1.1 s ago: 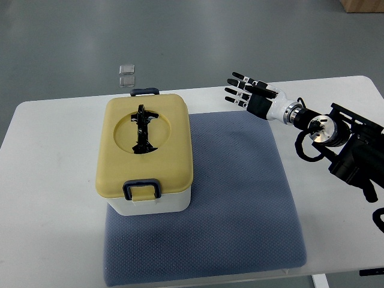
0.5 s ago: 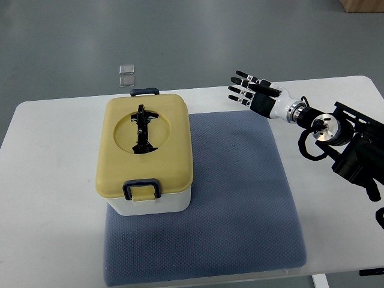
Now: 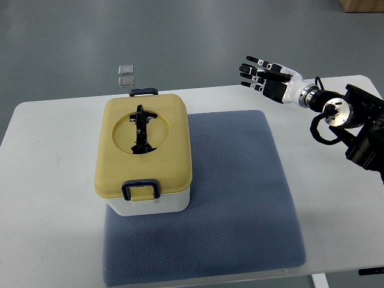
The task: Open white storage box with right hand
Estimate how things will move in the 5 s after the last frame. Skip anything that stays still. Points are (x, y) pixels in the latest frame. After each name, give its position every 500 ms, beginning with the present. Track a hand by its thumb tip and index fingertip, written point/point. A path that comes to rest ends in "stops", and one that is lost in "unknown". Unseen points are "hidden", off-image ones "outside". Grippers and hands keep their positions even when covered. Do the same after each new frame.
yellow lid with black handle: (145, 145) (145, 145) (145, 145) (145, 145) (145, 145) (145, 145) (145, 145) (146, 145) (145, 125) (187, 90) (246, 84)
white and black robot hand: (258, 74)/(247, 58) (221, 73)/(204, 38) (187, 80)/(158, 33) (172, 112)/(111, 84) (171, 124)/(108, 110) (169, 131)/(109, 121) (163, 129)/(121, 126) (155, 126)/(135, 128) (155, 98)/(139, 100) (197, 60)/(182, 58) (251, 58)/(237, 57)

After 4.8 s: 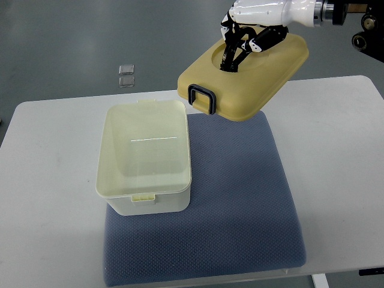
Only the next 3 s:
yellow lid with black handle: (244, 73) (251, 101) (255, 121) (245, 146) (242, 149) stops
white and black robot hand: (244, 46)/(230, 47) (262, 75)/(248, 72) (270, 99)/(257, 94) (252, 124)/(214, 103) (256, 121)/(215, 87) (244, 55)/(235, 11) (257, 55)/(247, 33)

